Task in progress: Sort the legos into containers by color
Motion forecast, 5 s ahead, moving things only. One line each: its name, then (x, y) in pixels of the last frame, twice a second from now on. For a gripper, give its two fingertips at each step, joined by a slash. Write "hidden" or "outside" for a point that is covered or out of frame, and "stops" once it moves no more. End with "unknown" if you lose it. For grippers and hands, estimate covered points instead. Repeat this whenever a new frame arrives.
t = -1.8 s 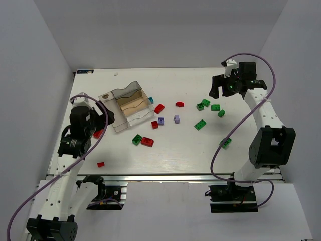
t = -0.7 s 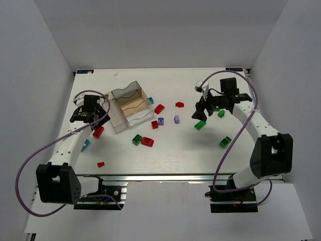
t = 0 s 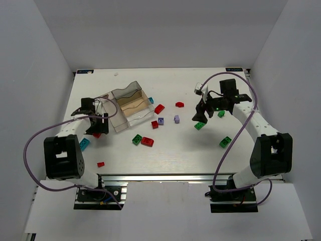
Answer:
long red brick: (98, 132) (98, 131) hidden (109, 108) (113, 112) (113, 115) stops
large rounded red brick: (147, 142) (147, 142) (147, 142) (147, 142) (147, 142) (147, 142) (147, 142) (147, 142) (150, 142) (142, 130) (125, 113)
robot's left gripper: (93, 133)/(106, 133) (92, 132)/(103, 132) (94, 127)/(99, 127) (104, 110)/(109, 109) (107, 110)/(117, 105) (111, 107)/(116, 104) (98, 116)/(109, 109) (98, 146)/(106, 134) (98, 159)/(103, 145) (100, 167)/(103, 152) (100, 171)/(103, 156)
robot's right gripper: (192, 119)/(196, 108) (193, 118)/(197, 107) (193, 118)/(197, 107) (193, 118)/(197, 107) (192, 119)/(197, 108) (189, 121)/(193, 108) (164, 140)/(163, 125) (148, 146)/(151, 133) (146, 142)/(147, 137) (150, 139)/(151, 133) (120, 113)/(123, 109)

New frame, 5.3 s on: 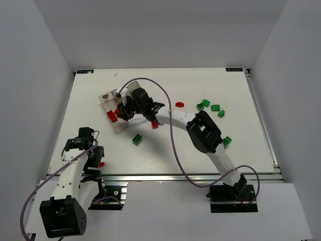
large rounded red brick: (119, 112) (118, 121) stops
tiny red brick: (101, 164) (101, 164) (101, 164) (102, 163) (104, 155) (106, 136) hidden hidden hidden hidden hidden
robot's left gripper: (100, 173)/(102, 157) (98, 173)/(102, 158) (98, 172)/(101, 158) (100, 170)/(102, 158) (100, 160)/(101, 158) (104, 140)/(105, 138) (108, 119)/(109, 117) (107, 114)/(114, 106) (109, 106)/(117, 97) (109, 117)/(118, 108) (110, 123)/(118, 114)
robot's right gripper: (117, 116)/(120, 111) (110, 116)/(114, 109) (116, 113)/(122, 103) (149, 110)/(153, 95) (165, 108)/(170, 94) (173, 102)/(174, 101) (175, 107)/(177, 105) (169, 106)/(178, 98) (177, 105)/(183, 96) (179, 111)/(183, 102) (181, 110)/(181, 108)

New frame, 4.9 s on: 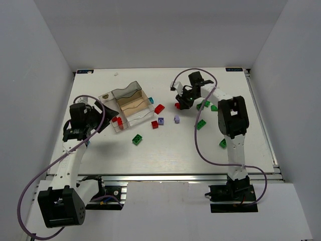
narrow red brick: (179, 105) (164, 92) (122, 103) (117, 114) (118, 114) hidden hidden (118, 114) (118, 114) (118, 114) hidden
robot's left gripper: (109, 122)/(118, 113) (109, 126)/(118, 117) (105, 128)/(114, 118) (103, 130)/(112, 120) (109, 119)/(112, 117) (136, 121)/(144, 117) (144, 129)/(154, 127) (148, 130)/(160, 130) (149, 126)/(159, 126) (152, 126)/(158, 126) (131, 106)/(136, 104)
robot's right gripper: (180, 109)/(181, 107) (165, 96)/(166, 93) (118, 108)/(118, 105) (112, 114)/(114, 109) (118, 109)/(118, 108) (163, 84)/(171, 77) (174, 107)/(176, 98) (178, 99)/(181, 89) (180, 97)/(183, 88) (181, 98)/(184, 89) (179, 108)/(179, 98)

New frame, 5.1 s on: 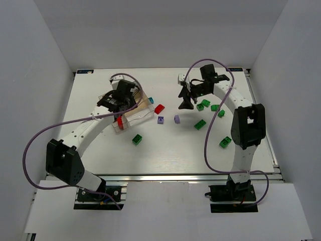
smooth red brick: (159, 109) (159, 109) (159, 109) (159, 110) (159, 111) (162, 113) (166, 108) (152, 100) (121, 107) (110, 110) (111, 113)
robot's left gripper: (127, 107)/(133, 104) (111, 118)/(116, 115) (108, 119)/(118, 114) (103, 115)/(114, 108) (101, 122)/(112, 115) (100, 127)/(111, 120) (99, 130)/(109, 122) (98, 130)/(109, 122) (96, 129)/(106, 121) (92, 133)/(103, 124) (93, 134)/(104, 125)
robot's right gripper: (178, 108)/(178, 97) (169, 107)/(166, 95) (161, 111)/(156, 100) (163, 114)/(158, 105) (162, 114)/(157, 107) (165, 116)/(162, 112) (168, 112)/(166, 107) (156, 98)/(155, 93) (118, 112)/(117, 107) (110, 113)/(111, 108) (114, 116)/(114, 107)

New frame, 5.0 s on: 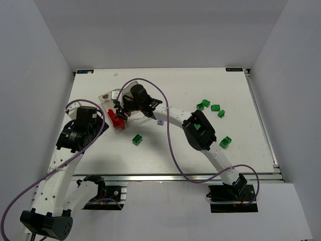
long teal brick: hidden hidden (83, 145) (83, 145) (83, 144) (84, 142) (93, 122) (122, 106) (131, 105) (135, 112) (137, 118)
robot's left gripper: (93, 134)/(104, 125) (101, 132)/(103, 131) (88, 148)/(93, 132) (85, 149)/(80, 134) (84, 150)/(77, 139) (84, 145)/(82, 140) (92, 124)/(93, 118) (121, 108)/(123, 102) (130, 107)/(133, 103) (131, 109)/(136, 103) (128, 106)/(129, 105)
robot's right gripper: (114, 116)/(114, 107) (142, 85)/(142, 84) (168, 98)/(174, 88) (179, 99)/(185, 89) (183, 98)/(189, 89) (185, 98)/(191, 88) (186, 99)/(191, 92) (186, 99)/(191, 92) (187, 103)/(193, 96) (188, 104)/(193, 96) (174, 97)/(176, 86)

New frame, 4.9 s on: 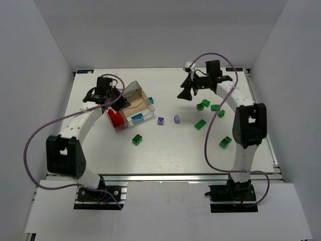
small teal brick: (150, 100) (150, 100) (150, 100) (151, 100) (152, 99) (155, 93) (150, 98) (146, 107) (146, 111) stops
robot's left gripper: (130, 105)/(130, 105) (117, 124)/(124, 117) (116, 130)/(123, 123) (115, 129)/(123, 123) (115, 128)/(123, 121) (117, 126)/(124, 120) (123, 132)/(131, 126) (128, 135)/(138, 131) (132, 135)/(144, 134) (131, 137)/(142, 139) (138, 131)/(144, 132)
robot's right gripper: (177, 97)/(180, 87) (159, 104)/(156, 91) (151, 107)/(149, 94) (151, 104)/(150, 96) (153, 102)/(152, 97) (168, 94)/(169, 89) (149, 101)/(148, 95) (148, 112)/(147, 103) (156, 100)/(160, 89) (176, 101)/(180, 90) (183, 94)/(185, 90)

